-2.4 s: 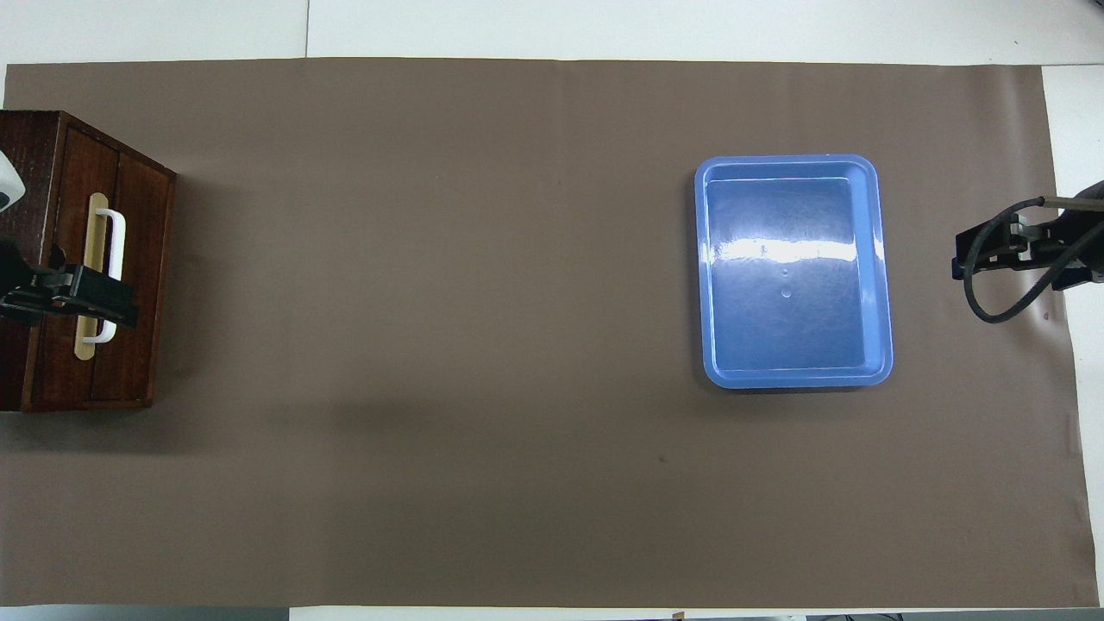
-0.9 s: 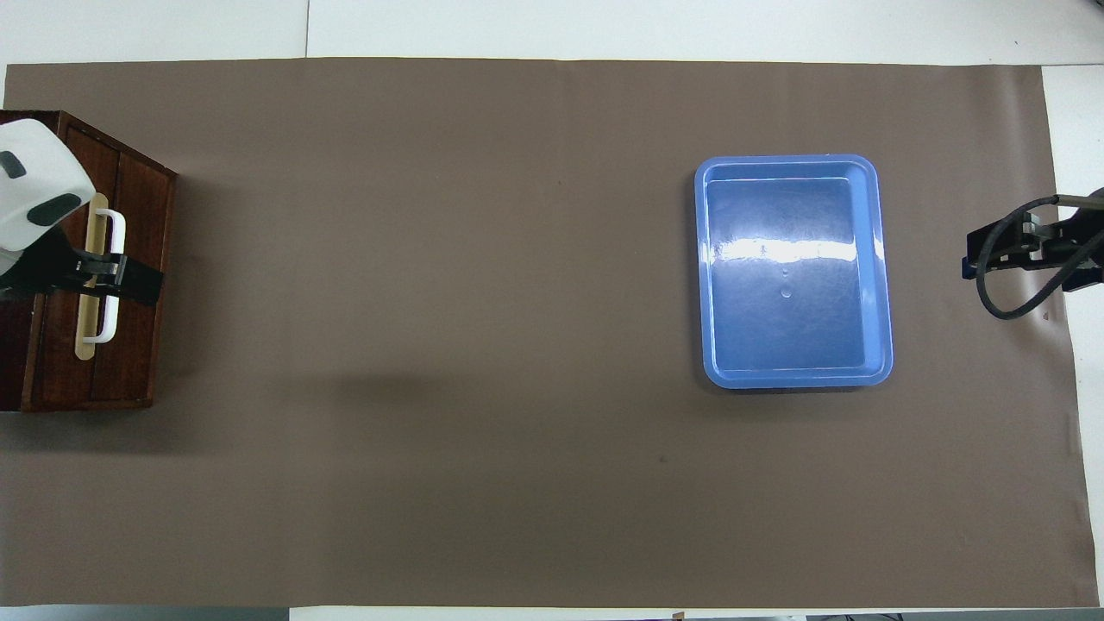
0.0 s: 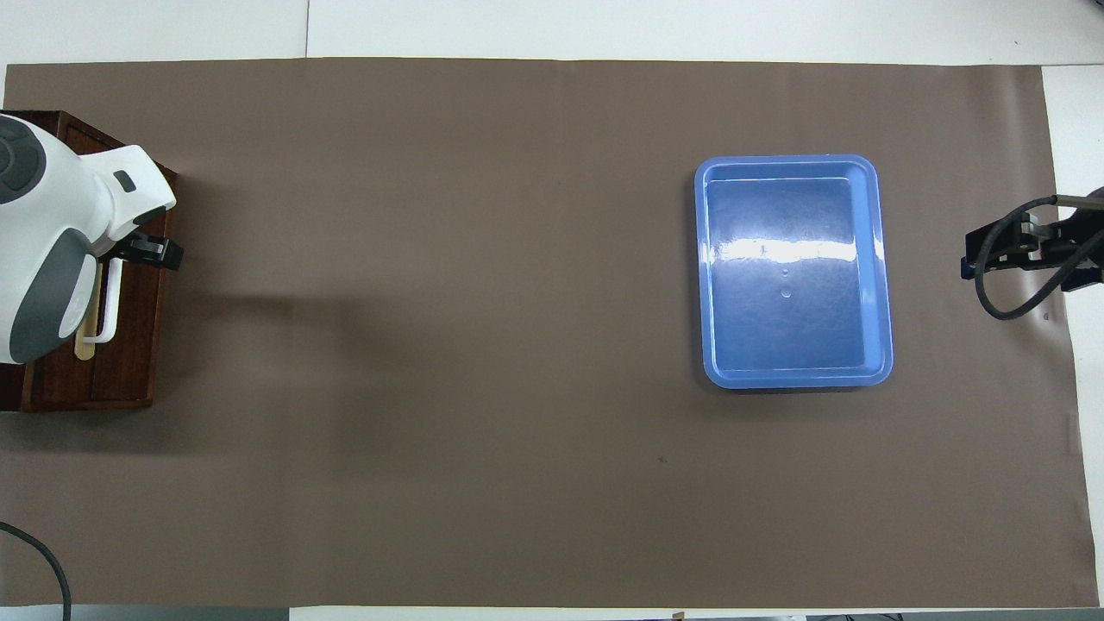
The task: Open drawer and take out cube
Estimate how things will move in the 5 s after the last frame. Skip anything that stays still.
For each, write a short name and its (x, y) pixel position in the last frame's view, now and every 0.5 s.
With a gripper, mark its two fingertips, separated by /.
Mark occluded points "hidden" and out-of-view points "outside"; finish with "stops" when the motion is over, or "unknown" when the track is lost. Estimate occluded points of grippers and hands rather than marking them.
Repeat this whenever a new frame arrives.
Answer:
wooden drawer with white handle: (78, 269) (78, 269) (80, 269) (90, 269) (102, 269) (112, 269) stops
robot's left gripper: (156, 256)/(73, 237) (163, 260)/(83, 241) (191, 254)/(114, 237) (240, 252)/(164, 240) (272, 254)/(197, 245) (305, 258)/(230, 250) (298, 249)/(220, 246) (236, 209)/(154, 229) (128, 160)/(76, 225) (103, 176)/(84, 247) (87, 211)/(76, 282)

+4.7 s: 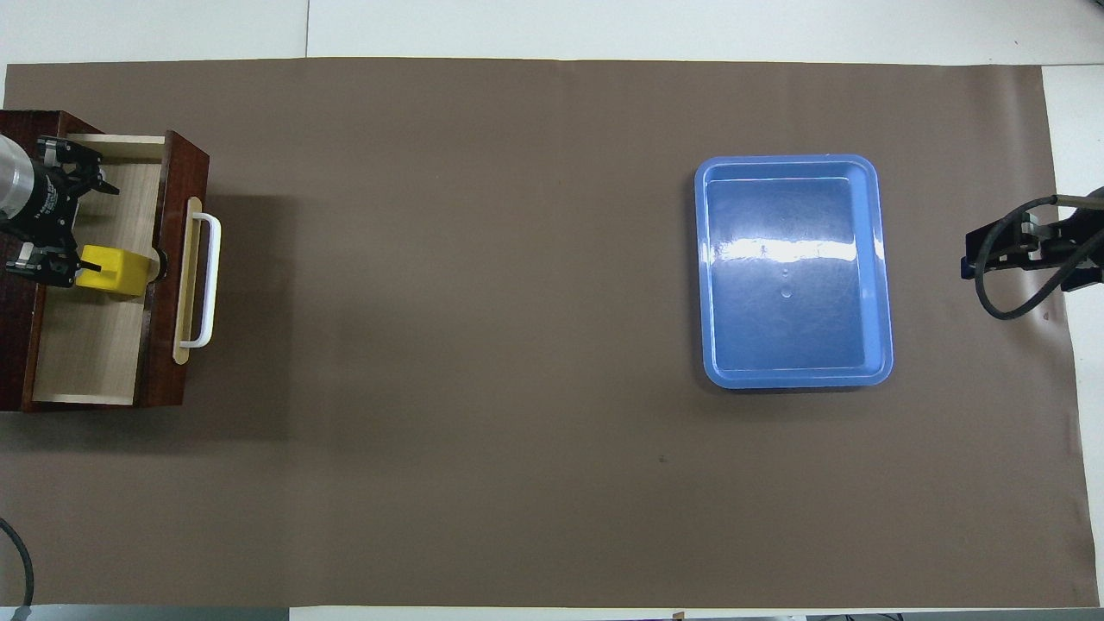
yellow cube: (112, 269) (112, 269) (112, 269) (113, 267) (115, 261) (110, 244) (95, 224) (154, 221) (293, 236) (361, 247) (367, 244)
robot's left gripper: (104, 189)/(88, 260) (91, 220)/(83, 290) (105, 231)/(101, 300) (103, 229)/(99, 298) (106, 243)/(107, 282) (102, 225)/(103, 266) (84, 200)/(83, 245) (166, 202)/(164, 248) (281, 216)/(284, 263) (351, 229)/(354, 275) (349, 225)/(354, 270)
robot's right gripper: (1061, 280)/(968, 268) (1063, 280)/(969, 268) (1067, 269)/(973, 263) (1084, 265)/(991, 242) (1070, 273)/(990, 227) (943, 264)/(910, 186) (828, 216)/(815, 135) (763, 200)/(756, 124) (675, 201)/(657, 132) (604, 223)/(583, 154) (561, 243)/(542, 174)

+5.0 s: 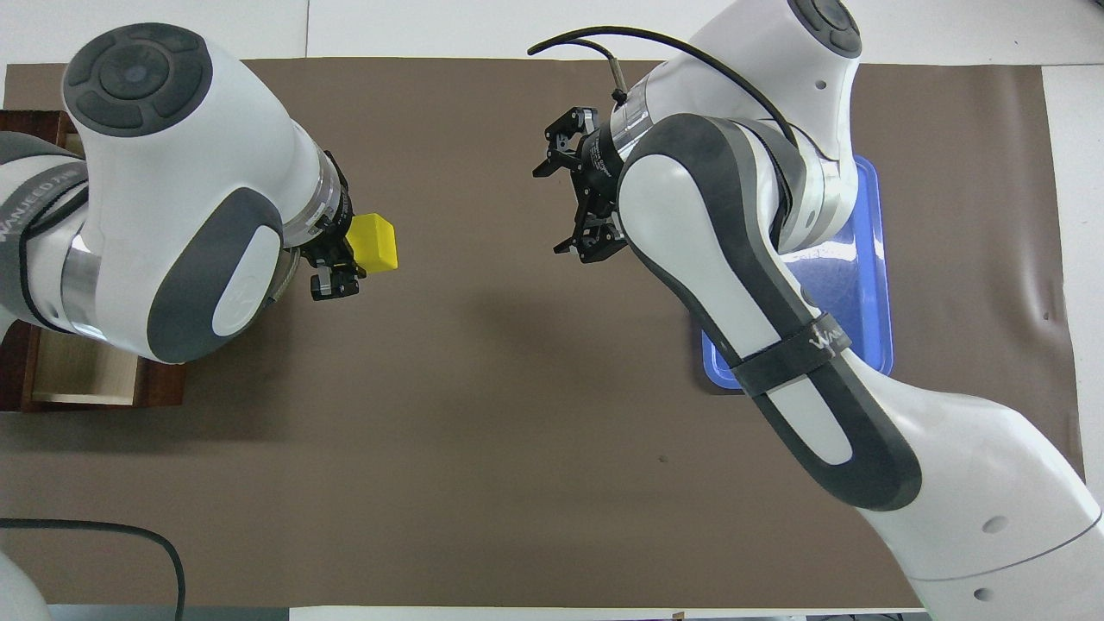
robot's right gripper: (560, 244)/(540, 175) (526, 243)/(513, 171) (454, 271)/(444, 196) (426, 260)/(420, 182) (404, 234)/(404, 152) (396, 261)/(393, 180) (373, 290)/(366, 209) (369, 292)/(363, 214) (371, 289)/(367, 215) (367, 262)/(366, 216) (368, 261)/(366, 214)

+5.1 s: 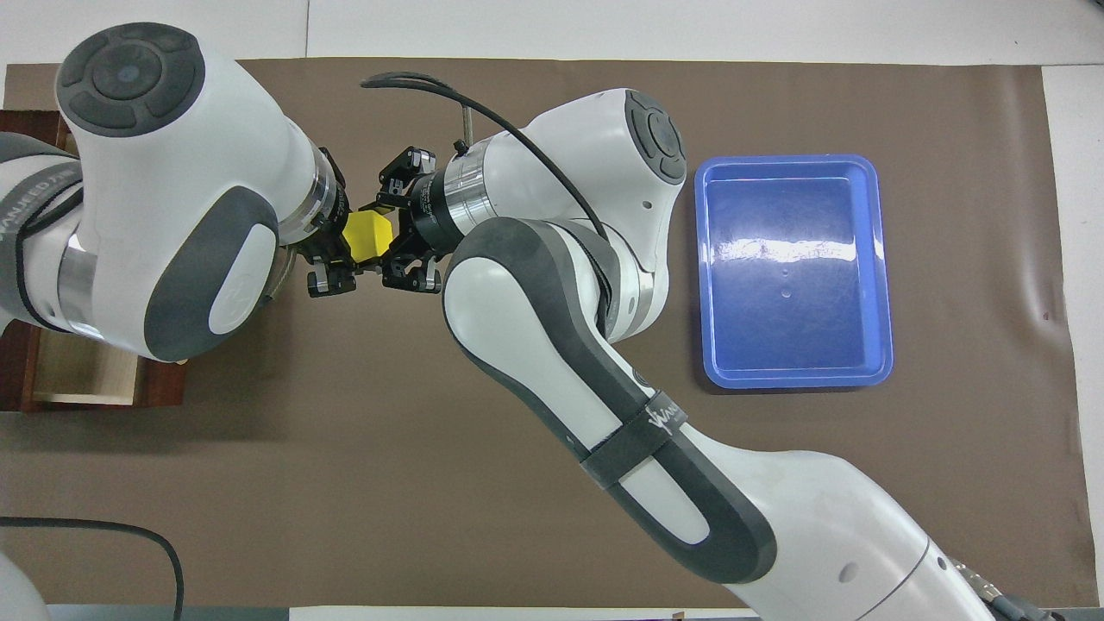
wooden drawer with white handle: (119, 269) (119, 269) (119, 269) (116, 269) (105, 269) (87, 269) (78, 269) stops
yellow cube: (367, 235) (396, 206) (488, 159) (728, 155) (805, 223) (794, 253) (779, 267) stops
robot's left gripper: (344, 214)/(351, 270) (289, 190)/(303, 266) (227, 207)/(236, 279) (171, 209)/(175, 280) (136, 211)/(134, 283) (82, 221)/(77, 293) (69, 224)/(63, 296) (79, 234)/(43, 306) (115, 283)/(32, 329) (146, 292)/(57, 307) (137, 288)/(47, 299)
robot's right gripper: (368, 258)/(367, 211) (410, 223)/(411, 176) (621, 147)/(621, 102) (767, 180)/(768, 140) (809, 247)/(809, 212) (795, 272)/(791, 236) (780, 286)/(775, 251) (793, 292)/(784, 243) (910, 289)/(876, 226) (1044, 293)/(966, 247) (1077, 311)/(981, 295)

